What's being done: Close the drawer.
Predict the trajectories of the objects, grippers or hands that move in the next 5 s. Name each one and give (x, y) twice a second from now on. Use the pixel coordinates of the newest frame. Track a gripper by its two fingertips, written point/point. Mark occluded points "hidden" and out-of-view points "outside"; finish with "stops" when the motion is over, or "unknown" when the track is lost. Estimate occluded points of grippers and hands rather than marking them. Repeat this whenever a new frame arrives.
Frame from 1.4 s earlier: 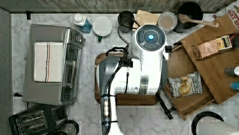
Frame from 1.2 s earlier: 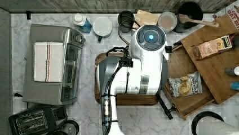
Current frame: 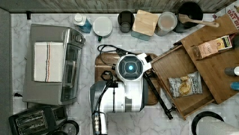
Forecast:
wooden drawer with black handle: (183, 80) (183, 80) (183, 80) (183, 80) (183, 80) (183, 80) (191, 75) (200, 70) (207, 65) (209, 63) (212, 62)
gripper: (128, 73)/(125, 72) (129, 83)/(126, 83) (133, 89)/(130, 90) (144, 90)/(141, 91) (151, 96)/(149, 97) (156, 98)/(154, 100) (160, 93)/(157, 95) (172, 84)/(169, 86) (183, 76)/(181, 78) (185, 75)/(183, 77) (185, 75)/(182, 77)

